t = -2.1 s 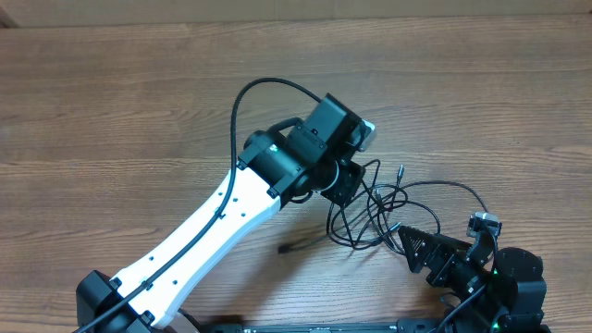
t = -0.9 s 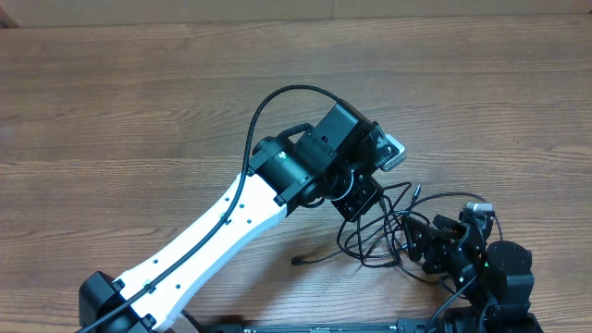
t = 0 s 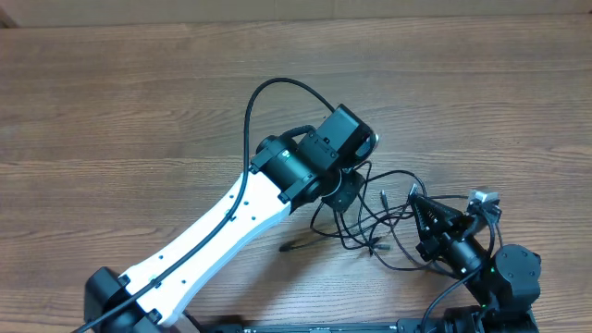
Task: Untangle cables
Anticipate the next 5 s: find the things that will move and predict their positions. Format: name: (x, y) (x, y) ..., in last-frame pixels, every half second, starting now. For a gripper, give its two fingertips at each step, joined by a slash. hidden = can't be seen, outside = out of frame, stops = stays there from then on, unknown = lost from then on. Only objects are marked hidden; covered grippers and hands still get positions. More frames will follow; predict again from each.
thick black cable: (379, 205) (381, 201) (393, 192) (405, 183) (406, 177) (391, 175) (379, 174) (373, 173) (367, 172) stops
robot's left gripper: (344, 183)/(347, 185) (331, 192)/(335, 194) (328, 194)/(334, 197) (327, 195)/(332, 198) (307, 185)/(350, 208) (304, 187)/(348, 210) (308, 183)/(351, 205) (265, 164)/(312, 163) (259, 161)/(306, 160) stops
robot's right gripper: (414, 196)/(414, 196) (419, 186)/(419, 186) (437, 172)/(437, 172) (473, 160)/(473, 160) (458, 170)/(458, 170) (439, 202)/(442, 204) (424, 222)/(442, 233) (412, 222)/(433, 238) (407, 209)/(421, 228) (379, 199)/(397, 225) (376, 192)/(401, 213)

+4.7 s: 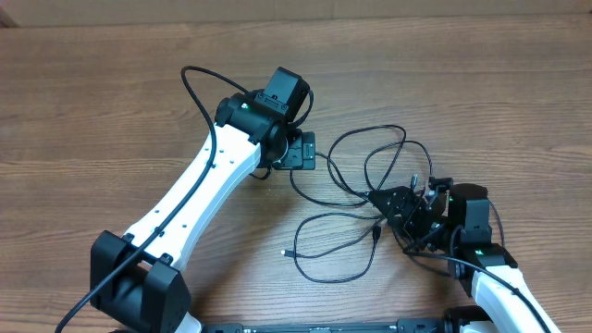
robot's right gripper: (371, 197)/(390, 219) (385, 169)/(415, 187) (384, 165)/(418, 179) (386, 164)/(421, 178) (383, 167)/(418, 179) (382, 160)/(416, 172) (384, 159)/(415, 168) (384, 163)/(412, 172) (387, 157)/(409, 164) (388, 155)/(408, 161) (376, 158)/(395, 161)

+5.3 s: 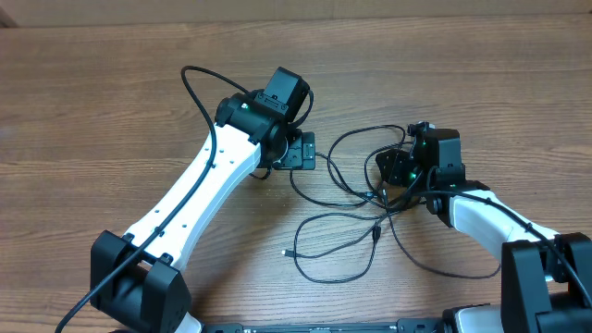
thick black cable: (367, 172) (367, 172) (365, 172) (377, 164) (400, 159) (418, 149) (419, 146) (417, 150) (414, 155) (394, 175) (387, 178)
robot's left gripper: (258, 160)/(305, 159) (258, 160)/(305, 159) (258, 160)/(305, 159) (258, 160)/(305, 159) (258, 160)/(305, 159) (258, 160)/(305, 159) (258, 160)/(305, 159) (258, 160)/(305, 159) (260, 157)/(307, 155) (260, 157)/(307, 155) (294, 162)/(337, 169)
robot's right gripper: (380, 158)/(394, 161) (383, 165)/(394, 167) (386, 168)/(386, 168) (388, 159)/(388, 159) (408, 130)/(408, 130) (421, 105)/(422, 105) (432, 84)/(432, 84) (434, 86)/(434, 86) (421, 108)/(421, 108) (391, 136)/(391, 136) (386, 146)/(386, 146)

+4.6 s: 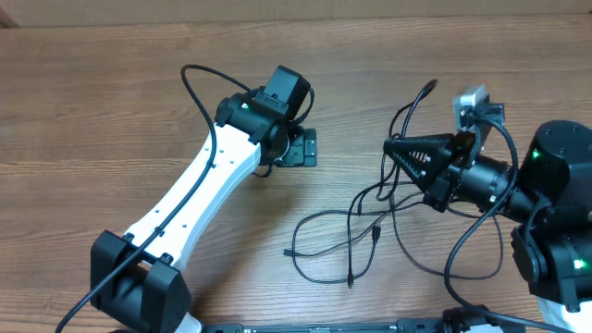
thick black cable: (389, 180) (387, 178) (382, 177) (376, 181) (372, 185) (367, 187) (356, 182) (343, 172) (331, 165) (320, 162) (303, 153)
robot's left gripper: (260, 157)/(307, 155) (310, 165)/(349, 175) (343, 162)/(375, 180) (333, 154)/(372, 168) (352, 153)/(389, 166) (337, 146)/(379, 161) (292, 154)/(337, 167) (252, 150)/(298, 158) (232, 147)/(279, 151) (213, 142)/(260, 144) (182, 141)/(230, 136)
robot's right gripper: (388, 141)/(388, 141) (385, 145)/(385, 145) (379, 147)/(379, 147) (372, 160)/(372, 160) (371, 167)/(371, 167) (371, 172)/(371, 172) (372, 169)/(372, 169) (372, 168)/(372, 168) (373, 166)/(372, 166) (372, 163)/(372, 163) (371, 160)/(371, 160)

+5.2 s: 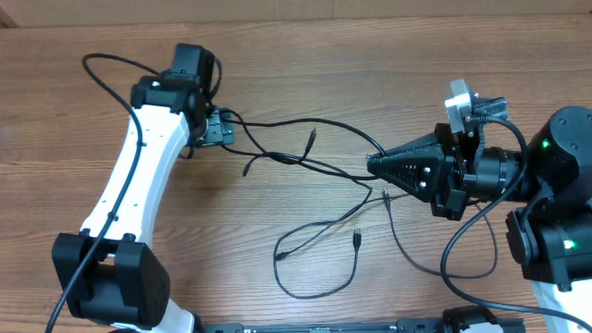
thick black cable: (295, 149) (285, 147) (274, 147) (302, 164) (340, 186) (372, 202) (376, 195) (379, 189) (377, 187) stops
robot's left gripper: (171, 142)/(218, 135) (156, 143)/(204, 133) (136, 147)/(183, 134) (126, 146)/(173, 131) (121, 146)/(169, 130) (121, 146)/(168, 131) (154, 144)/(199, 129) (239, 138)/(275, 148) (347, 146)/(365, 181) (389, 154)/(392, 199) (411, 152)/(411, 196)
robot's right gripper: (371, 160)/(371, 160) (371, 159)/(371, 159) (371, 157)/(371, 157) (377, 153)/(377, 153) (427, 123)/(427, 123) (446, 117)/(446, 117) (445, 118)/(445, 118) (444, 111)/(444, 111) (443, 106)/(443, 106) (442, 99)/(442, 99) (441, 100)/(441, 100)

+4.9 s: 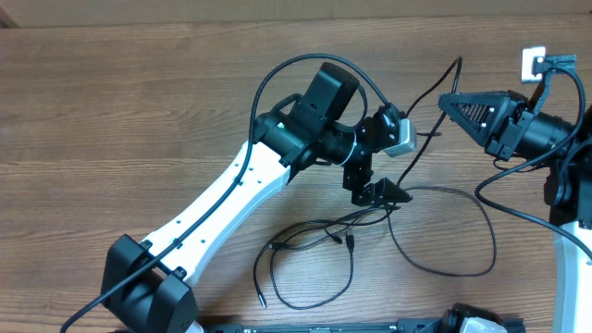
thick black cable: (376, 185) (373, 184) (374, 184) (368, 178) (361, 178) (367, 166) (358, 158) (348, 151) (346, 149) (339, 148) (337, 151)
robot's left gripper: (409, 149)/(410, 198) (411, 169)/(411, 170) (425, 155)/(425, 155) (435, 129)/(435, 130) (442, 107)/(442, 107) (445, 78)/(445, 78) (422, 58)/(422, 58) (396, 42)/(396, 42) (391, 34)/(392, 34) (387, 22)/(387, 22) (383, 9)/(383, 9)
robot's right gripper: (441, 100)/(441, 100) (441, 101)/(441, 101) (446, 96)/(446, 96) (438, 109)/(438, 109) (409, 128)/(409, 128) (400, 124)/(409, 123) (405, 100)/(432, 100) (411, 104)/(433, 79) (370, 148)/(376, 98) (346, 162)/(349, 110) (343, 155)/(351, 107)

